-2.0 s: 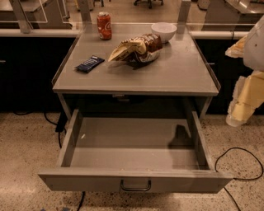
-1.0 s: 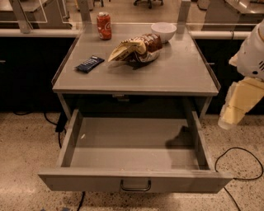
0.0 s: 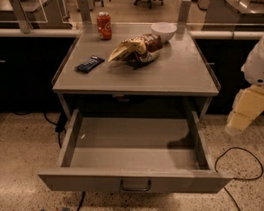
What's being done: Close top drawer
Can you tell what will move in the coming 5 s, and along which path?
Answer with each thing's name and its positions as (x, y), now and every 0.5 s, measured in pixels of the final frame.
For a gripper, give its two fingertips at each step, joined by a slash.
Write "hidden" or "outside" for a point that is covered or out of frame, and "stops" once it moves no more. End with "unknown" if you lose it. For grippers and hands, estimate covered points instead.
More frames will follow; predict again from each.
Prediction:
robot gripper: (241, 69)/(231, 132) (242, 69)/(244, 134) (246, 72)/(247, 136) (262, 73)/(259, 138) (261, 73)/(262, 139) (257, 72)/(262, 139) outside outside outside outside outside

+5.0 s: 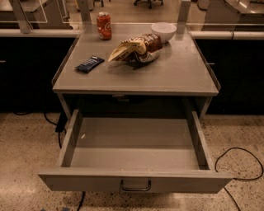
robot gripper: outside outside outside outside outside (256, 176)/(262, 209) (250, 183)/(262, 209) (245, 191)/(256, 209) (238, 196)/(247, 209) (224, 201)/(230, 209) (213, 203)/(217, 209)

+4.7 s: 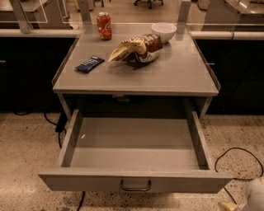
gray drawer with black handle: (134, 151) (134, 151) (134, 151) (134, 151) (134, 150) (134, 140) (134, 136) (134, 134) (134, 129) (134, 123) (134, 122)
robot gripper: (219, 203)/(224, 209) (210, 202)/(213, 209) (204, 200)/(206, 209) (201, 196)/(201, 209) (199, 189)/(199, 209) (199, 172)/(197, 209) (198, 163)/(195, 209) (196, 158)/(191, 208) (191, 149)/(183, 198) (186, 140)/(175, 188) (185, 136)/(172, 183)

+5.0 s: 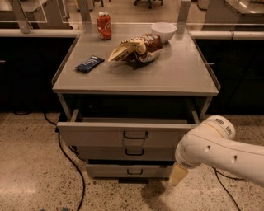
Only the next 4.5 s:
gray drawer with black handle: (134, 122) (134, 121) (134, 118) (134, 115) stops
robot gripper: (185, 136)/(172, 183) (184, 134)/(172, 181) (178, 130)/(168, 176) (174, 127)/(165, 171) (171, 124)/(163, 167) (170, 124)/(162, 167) (169, 124)/(160, 167) (169, 124)/(159, 167) stops

